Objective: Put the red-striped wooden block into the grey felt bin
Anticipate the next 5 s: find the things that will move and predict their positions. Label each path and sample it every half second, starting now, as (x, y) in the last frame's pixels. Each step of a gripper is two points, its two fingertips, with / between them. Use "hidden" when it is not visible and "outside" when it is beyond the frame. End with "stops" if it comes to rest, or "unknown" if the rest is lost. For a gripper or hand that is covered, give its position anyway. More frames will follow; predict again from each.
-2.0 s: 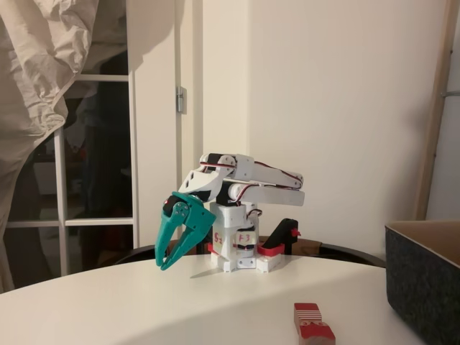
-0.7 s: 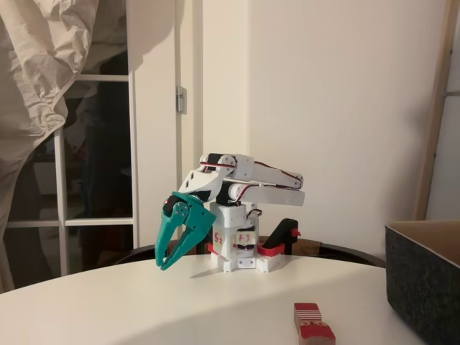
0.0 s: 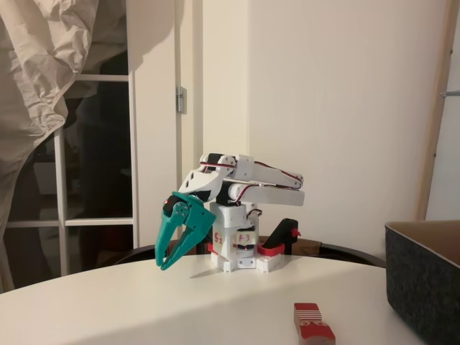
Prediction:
gripper: (125, 218)/(125, 218) (125, 218)/(125, 218) (121, 211)/(121, 211) (115, 143)/(115, 143) (140, 70)/(140, 70) (108, 38)/(108, 38) (91, 68)/(91, 68) (91, 142)/(91, 142) (114, 124)/(114, 125) (169, 132)/(163, 137) (215, 185)/(200, 188)

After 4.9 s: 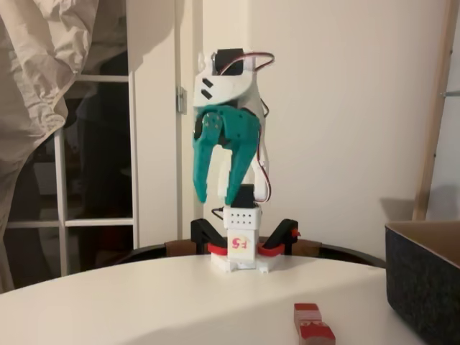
red-striped wooden block: (313, 328) (313, 328) (313, 328) (313, 328) (313, 328) (313, 328) (313, 328) (313, 328) (312, 329) (309, 329) (299, 330)
gripper: (206, 170)/(194, 174) (269, 232)/(247, 233) (310, 266)/(279, 269) (333, 275)/(292, 280) (369, 269)/(338, 275) (382, 305)/(353, 313) (387, 334)/(356, 344) outside outside outside outside

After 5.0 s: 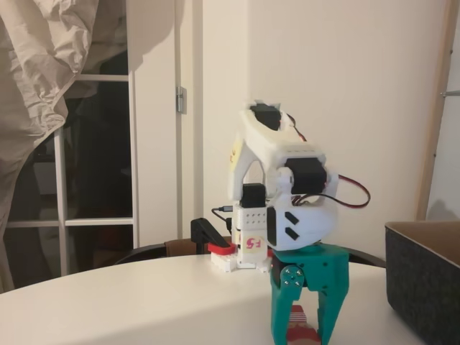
red-striped wooden block: (299, 330) (269, 327) (233, 276) (225, 221) (272, 166) (351, 141) (397, 142) (441, 155) hidden hidden hidden
gripper: outside outside (262, 298)/(240, 299) (224, 190)/(204, 196) (303, 90)/(281, 98) (400, 43)/(385, 48) (442, 46)/(433, 47) outside outside outside outside

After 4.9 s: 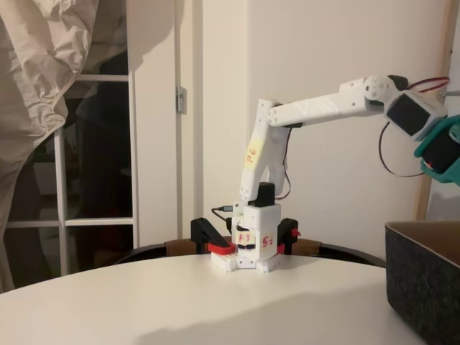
gripper: outside outside outside (398, 70)/(373, 78) (200, 72)/(176, 89) (48, 85)/(45, 109) (39, 95)/(45, 117) (96, 100)/(98, 120) (116, 134)/(114, 150) (114, 186)/(113, 199) (117, 204)/(115, 217)

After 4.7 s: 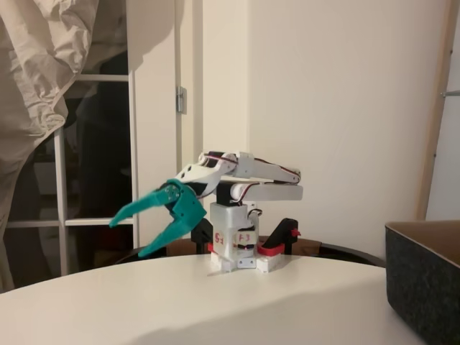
gripper: (115, 195)/(114, 208) (118, 208)/(116, 220) (122, 222)/(123, 232) (123, 221)/(123, 227) (123, 221)/(123, 226) (124, 220)/(124, 221) stops

